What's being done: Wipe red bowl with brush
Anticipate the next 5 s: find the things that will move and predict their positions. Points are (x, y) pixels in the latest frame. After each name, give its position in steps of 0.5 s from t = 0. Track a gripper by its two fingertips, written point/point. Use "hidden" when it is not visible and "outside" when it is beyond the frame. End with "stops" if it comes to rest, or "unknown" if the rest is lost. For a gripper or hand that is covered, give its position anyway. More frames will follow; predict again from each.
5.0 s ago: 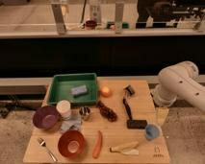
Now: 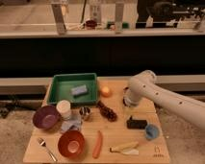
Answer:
robot's right gripper: (126, 117)/(126, 97) (125, 116)/(126, 97) (125, 116)/(126, 98) (124, 116)/(126, 99) (124, 117)/(126, 100) (124, 116)/(125, 99) (125, 115)/(122, 97) (132, 113)/(122, 96) (134, 110)/(121, 95) (134, 108)/(119, 96) (136, 107)/(121, 97)

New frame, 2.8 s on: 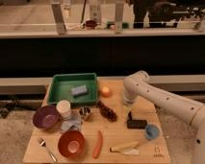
black dish brush: (128, 102) (128, 102) (128, 102) (128, 102) (128, 102) (128, 102) (129, 104) (129, 105) (129, 101) (121, 103) (108, 109)
robot's right gripper: (124, 115)/(123, 97) (129, 114)/(122, 96) (134, 111)/(122, 95) (133, 109)/(119, 95) (135, 108)/(119, 97) (135, 106)/(123, 96) (130, 102)/(127, 99) (128, 101)/(127, 100) (128, 98)/(127, 97) (127, 93)/(126, 92) (119, 97)/(118, 96)

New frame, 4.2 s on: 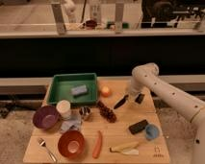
black dish brush: (129, 99) (116, 106) (103, 112) (92, 118) (89, 123) (80, 123) (74, 124) (73, 127) (72, 130) (71, 134) (70, 137)
robot's right gripper: (127, 95)/(127, 94) (126, 93)/(125, 92) (109, 102)/(109, 101) (91, 112)/(90, 110) (86, 118)/(85, 116) (78, 118)/(77, 117) (72, 118)/(71, 117) (69, 125)/(68, 124) (66, 127)/(64, 126) (65, 131)/(64, 130) (65, 133)/(64, 132)

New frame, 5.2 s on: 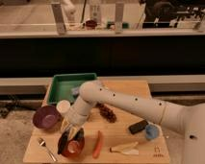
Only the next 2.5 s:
black dish brush: (70, 138) (68, 139) (67, 141) (66, 143) (65, 146) (65, 148)
robot's right gripper: (66, 133)/(64, 132) (65, 134)/(64, 133) (64, 133)/(63, 132) (62, 133)/(61, 132) (56, 136)/(55, 135) (60, 143)/(59, 142)

